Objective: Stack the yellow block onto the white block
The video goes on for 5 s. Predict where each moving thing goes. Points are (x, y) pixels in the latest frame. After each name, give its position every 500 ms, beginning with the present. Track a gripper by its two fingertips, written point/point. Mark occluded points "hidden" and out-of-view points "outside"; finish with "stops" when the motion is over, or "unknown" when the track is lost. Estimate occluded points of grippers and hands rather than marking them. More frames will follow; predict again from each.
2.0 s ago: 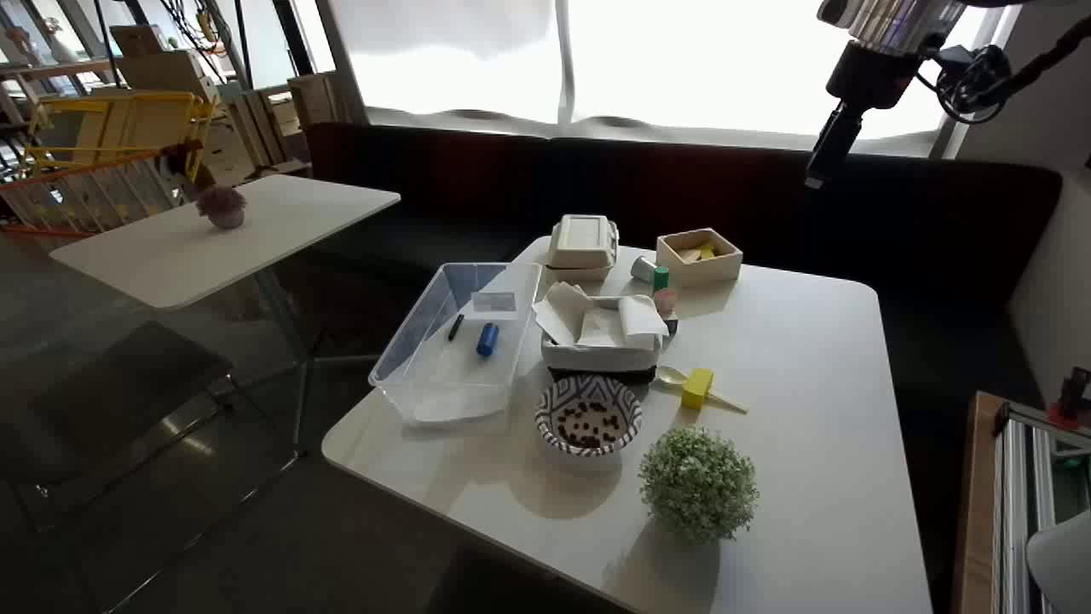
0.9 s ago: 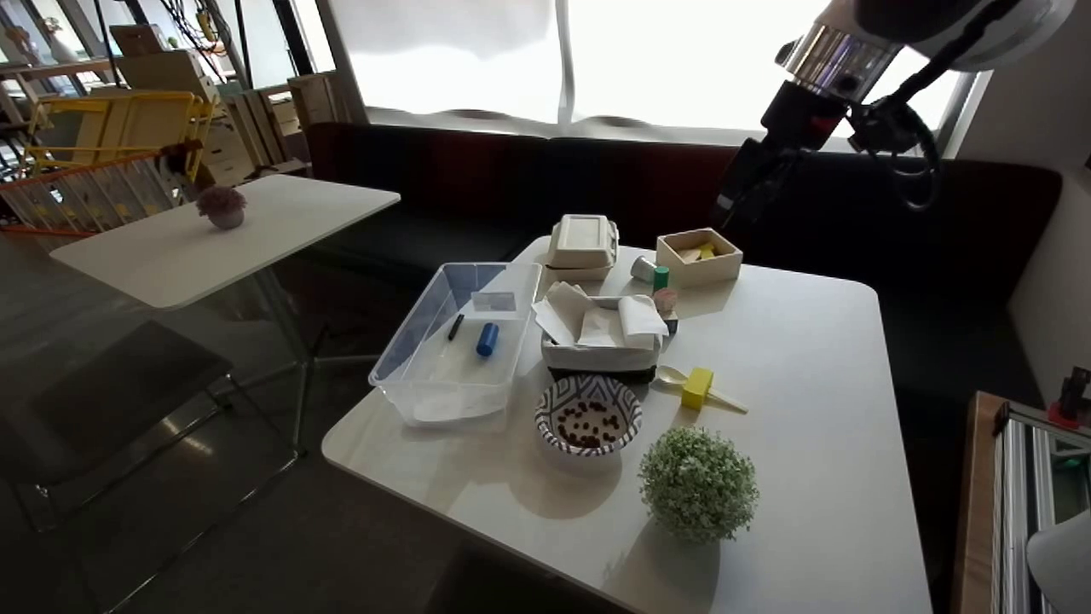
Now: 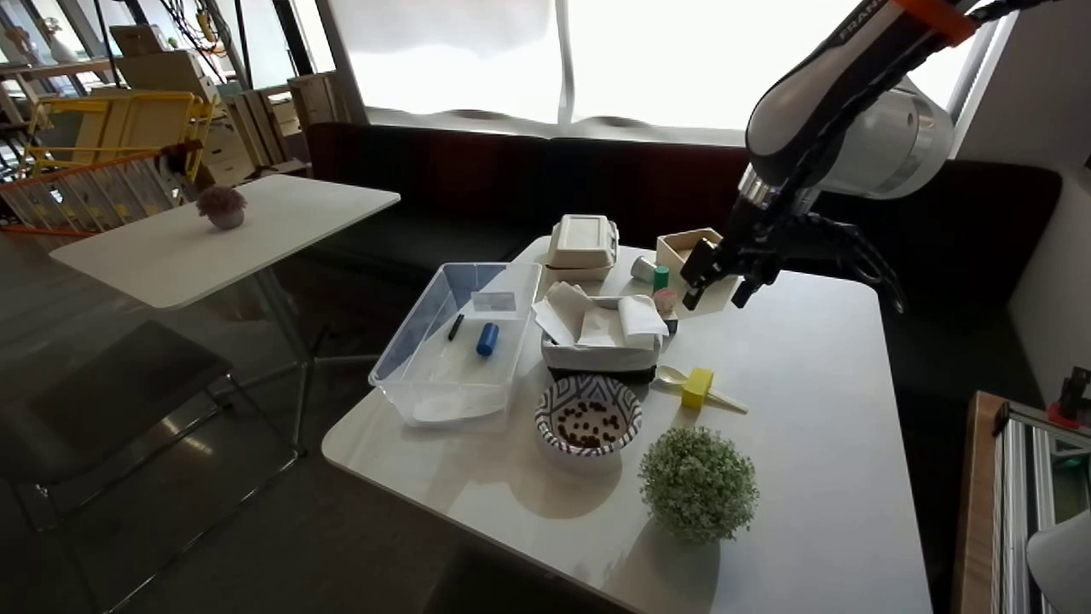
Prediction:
yellow block: (697, 389) (697, 389) (697, 389) (697, 389) (694, 390) (696, 391) (699, 391) (705, 395) (721, 377) (713, 354) (694, 289)
gripper: (735, 305)/(690, 307) (724, 315)/(675, 308) (729, 348)/(677, 341) (713, 368)/(668, 363) (699, 370)/(668, 364) (728, 382)/(684, 374) (728, 387)/(688, 379) (713, 386)/(693, 382) (729, 370)/(708, 366) (733, 362)/(713, 356) (703, 281)/(687, 271)

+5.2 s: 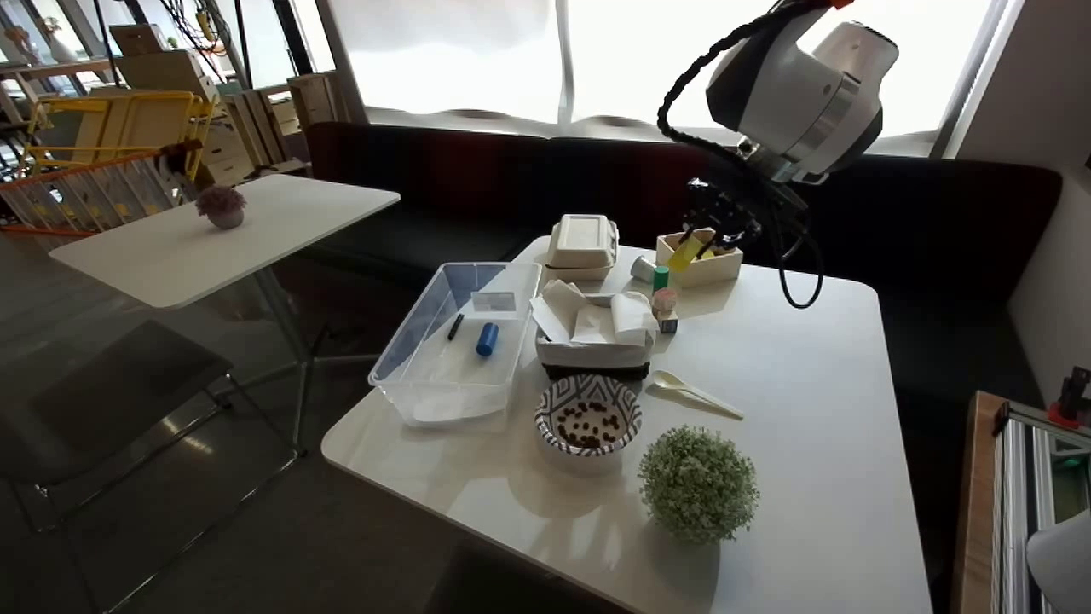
gripper: (699, 255)/(684, 244) (695, 263)/(680, 255) (683, 266)/(667, 260) (682, 237)/(666, 230) (702, 237)/(685, 232) (702, 241)/(684, 236) (702, 240)/(684, 236) (701, 240)/(684, 236) (698, 233)/(681, 229) (689, 245)/(672, 242) (676, 262)/(659, 261)

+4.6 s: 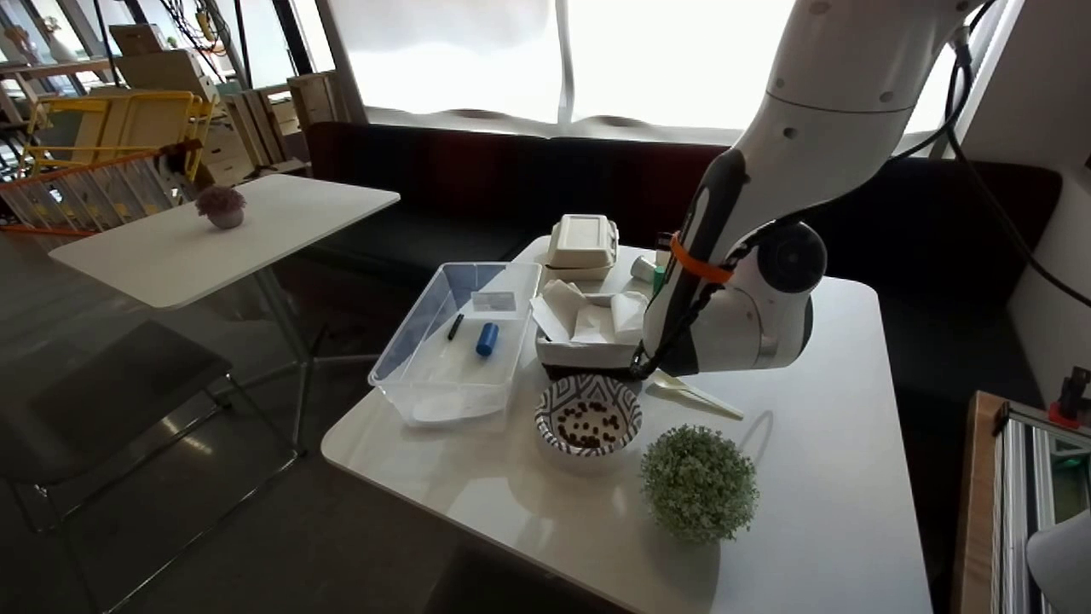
gripper: (686, 248)/(669, 246) (674, 263)/(658, 262) (669, 260)/(652, 260) (668, 259)/(651, 259) (679, 260)/(662, 261) (677, 260)/(659, 262) (673, 261)/(656, 263) (672, 265)/(655, 267) (684, 266)/(644, 272) (694, 268)/(646, 272) (699, 235)/(648, 230)

